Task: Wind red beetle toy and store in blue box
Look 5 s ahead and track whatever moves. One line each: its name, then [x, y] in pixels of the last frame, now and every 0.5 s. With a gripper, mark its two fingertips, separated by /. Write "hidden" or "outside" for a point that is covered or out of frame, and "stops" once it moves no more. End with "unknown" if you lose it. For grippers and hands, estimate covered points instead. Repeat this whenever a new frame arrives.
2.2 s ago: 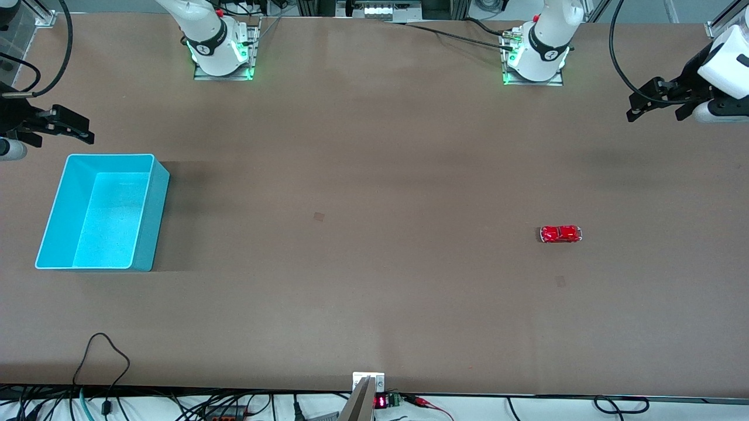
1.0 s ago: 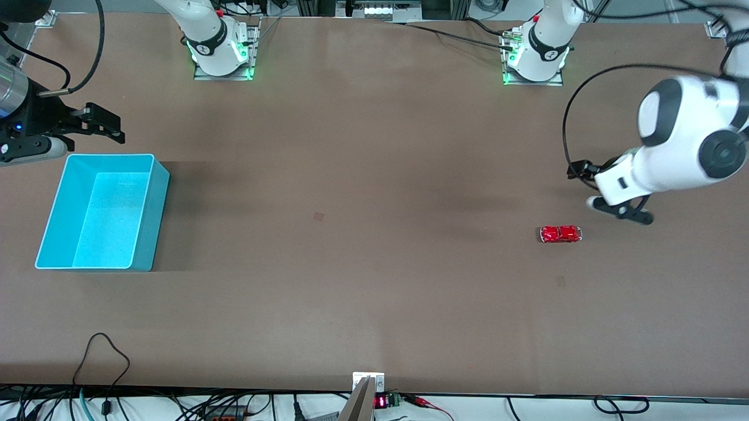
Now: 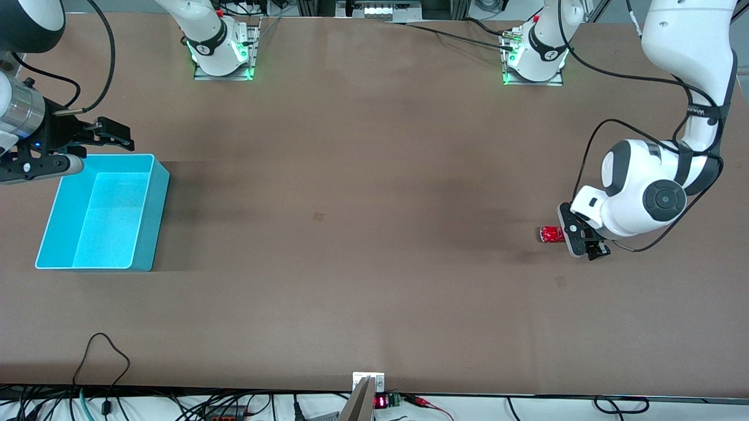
red beetle toy car: [561, 234] [561, 234] [561, 234] [561, 234] [561, 234] [561, 234] [575, 231] [588, 229] [584, 229] [532, 233] [443, 240]
robot's left gripper: [570, 216]/[581, 248] [559, 219]/[567, 249] [560, 219]/[566, 249] [560, 219]/[566, 246] [562, 225]/[565, 241] [562, 226]/[565, 240] [562, 226]/[565, 240] [585, 225]/[587, 238] [603, 209]/[605, 234] [584, 194]/[581, 229] [549, 202]/[561, 236]
robot's right gripper: [86, 154]/[130, 147] [89, 152]/[132, 146] [94, 154]/[136, 147] [97, 152]/[138, 146] stops

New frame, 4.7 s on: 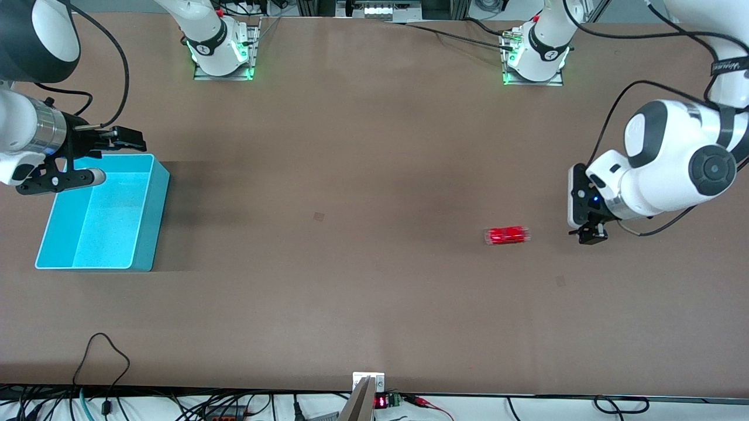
red beetle toy car: [507, 235] [410, 243] [353, 247] [321, 250] stops
robot's left gripper: [572, 196]/[572, 232] [534, 202]/[554, 233] [524, 211]/[558, 230] [535, 215]/[572, 232] [601, 216]/[645, 222] [630, 184]/[675, 184] [633, 176]/[678, 176] [634, 176]/[679, 177] [631, 172]/[676, 172] [631, 166]/[675, 166] [627, 167]/[671, 167]
robot's right gripper: [101, 154]/[142, 147] [103, 153]/[143, 147] [112, 153]/[151, 146] [122, 156]/[160, 149] [141, 168]/[178, 156] [228, 203]/[254, 174] [280, 235]/[295, 204] [302, 253]/[312, 222] [311, 258]/[319, 229] [318, 260]/[324, 234] [319, 257]/[322, 243]

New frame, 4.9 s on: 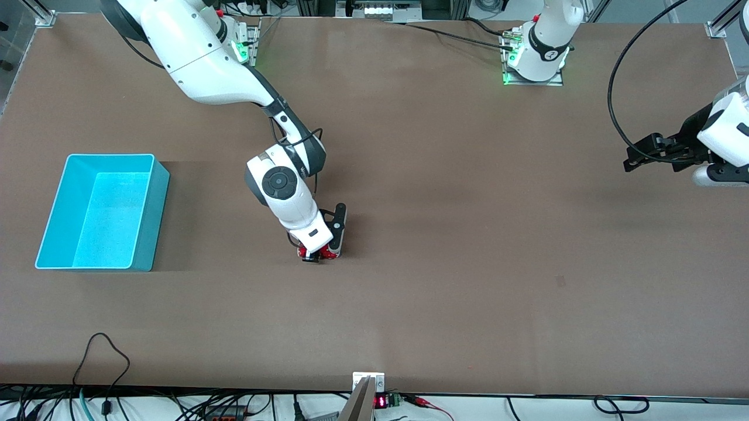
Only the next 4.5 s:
red beetle toy car: [317, 250] [309, 250] [299, 249] [211, 240] [112, 218] [108, 211] [116, 205] [125, 198] [131, 193] [135, 193]
robot's right gripper: [319, 257]/[322, 243] [319, 257]/[322, 243] [301, 254]/[305, 239] [204, 245]/[215, 230] [104, 219]/[120, 211] [100, 211]/[116, 210] [108, 208]/[124, 208] [119, 197]/[133, 198] [111, 195]/[134, 195] [70, 202]/[107, 199]

